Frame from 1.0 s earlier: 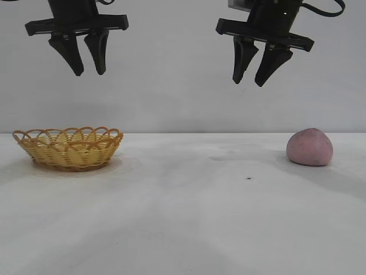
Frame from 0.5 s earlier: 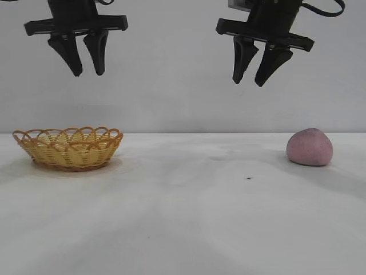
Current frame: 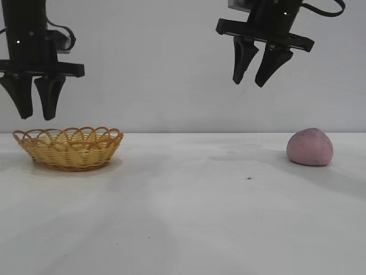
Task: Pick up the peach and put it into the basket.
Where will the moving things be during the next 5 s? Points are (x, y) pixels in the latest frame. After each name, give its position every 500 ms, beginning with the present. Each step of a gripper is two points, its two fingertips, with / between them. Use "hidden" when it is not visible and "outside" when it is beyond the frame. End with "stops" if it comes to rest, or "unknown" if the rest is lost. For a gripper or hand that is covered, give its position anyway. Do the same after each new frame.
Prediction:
yellow wicker basket: (69, 149) (77, 145) (129, 125) (161, 147) (156, 156) stops
robot's left gripper: (35, 121)/(50, 122) (41, 153)/(47, 153) (90, 124)/(90, 124) (110, 156)/(114, 154) (78, 164)/(115, 146) outside outside outside stops
robot's right gripper: (238, 87)/(254, 89) (238, 88)/(254, 90) (239, 88)/(254, 90) (239, 88)/(255, 91) (239, 88)/(255, 91) (237, 88)/(253, 91) (237, 88)/(253, 91) (237, 96)/(253, 99) (238, 97)/(254, 100) (241, 99)/(257, 101) (285, 119)/(303, 117)

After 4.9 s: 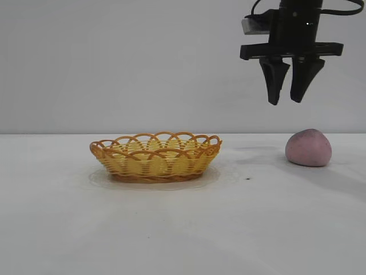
pink peach: (309, 148) (292, 136) (169, 95) (158, 141) (156, 148) stops
robot's right gripper: (276, 108)/(293, 107) (300, 149)/(303, 149) (173, 91)/(173, 91) (153, 136)/(161, 137) (194, 83)/(221, 83) (323, 104)/(356, 104) outside outside stops

